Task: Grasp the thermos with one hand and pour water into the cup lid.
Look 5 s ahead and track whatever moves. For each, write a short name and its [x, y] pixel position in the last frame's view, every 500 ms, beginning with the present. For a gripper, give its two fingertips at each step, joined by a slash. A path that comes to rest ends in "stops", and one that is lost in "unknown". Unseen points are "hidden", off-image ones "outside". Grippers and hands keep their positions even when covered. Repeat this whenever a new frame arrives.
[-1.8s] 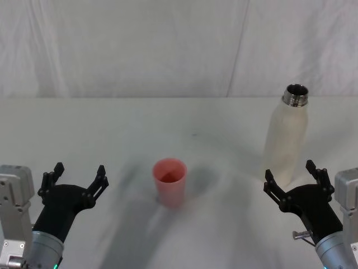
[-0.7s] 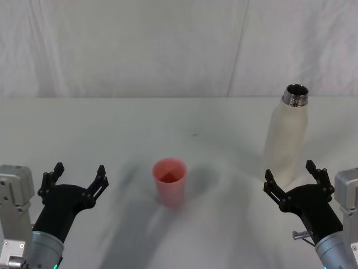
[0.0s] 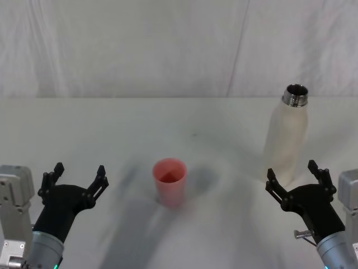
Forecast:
cream thermos bottle: [286, 138] [286, 138] [286, 138] [286, 138] [287, 138] [285, 138] [284, 137] [284, 137] [280, 134] [273, 129] [266, 116]
robot's right gripper: [270, 170]/[309, 163] [275, 166]/[313, 162] [274, 163]/[311, 159] [270, 154]/[306, 150] [270, 147]/[305, 143] [270, 141]/[304, 138] [265, 138]/[299, 134] [264, 136]/[298, 132] [265, 136]/[297, 132] [255, 130]/[288, 123] [244, 117]/[276, 103]

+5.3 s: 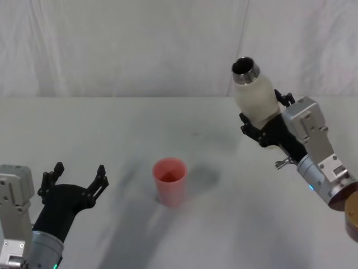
cream thermos bottle: [262, 108] [256, 113] [249, 118] [239, 125] [232, 132] [228, 139] [226, 139] [225, 138] stops
robot's right gripper: [241, 114]/[272, 93] [240, 120]/[266, 92] [236, 131]/[257, 101] [226, 139]/[241, 109] [221, 148]/[232, 117] [218, 153]/[227, 123] [216, 153]/[224, 122] stops

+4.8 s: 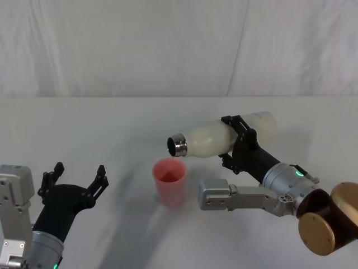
cream thermos bottle: [224, 136] [222, 137] [223, 135] [224, 133] [225, 130] [227, 124] stops
robot's right gripper: [216, 150]/[223, 120] [214, 151]/[220, 121] [215, 153]/[217, 123] [215, 150]/[218, 120] [217, 144]/[221, 114] [218, 140]/[222, 109] stops

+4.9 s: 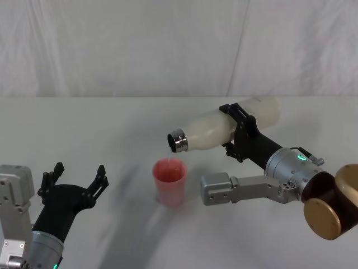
cream thermos bottle: [226, 124] [227, 124] [227, 124] [226, 125] [226, 125] [228, 124] [239, 119] [257, 112] [279, 113] [290, 119] [292, 126]
robot's right gripper: [219, 140]/[221, 109] [220, 140]/[222, 109] [220, 140]/[222, 109] [219, 141]/[222, 110] [217, 142]/[223, 111] [216, 139]/[231, 108] [222, 130]/[245, 100] [240, 123]/[269, 96] [261, 123]/[294, 101] [273, 125]/[308, 109] [275, 131]/[310, 118]

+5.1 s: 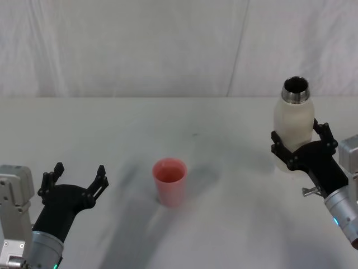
cream thermos bottle: [293, 127] [287, 130] [283, 136] [283, 139] stops
robot's right gripper: [274, 132]/[309, 119] [267, 134]/[301, 123] [265, 138]/[298, 129] [265, 142]/[297, 134] [266, 142]/[298, 135] [265, 142]/[297, 135] [265, 143]/[299, 135] [265, 142]/[299, 134] [266, 144]/[300, 136] [267, 146]/[301, 138] [269, 151]/[304, 142]

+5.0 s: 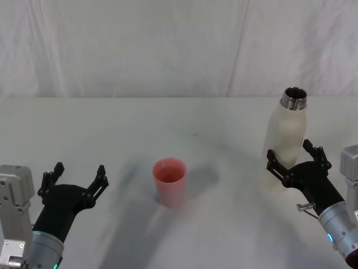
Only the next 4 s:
robot's right gripper: [269, 151]/[304, 142] [272, 161]/[306, 152] [264, 173]/[298, 164] [250, 186]/[284, 176] [242, 188]/[275, 177] stops

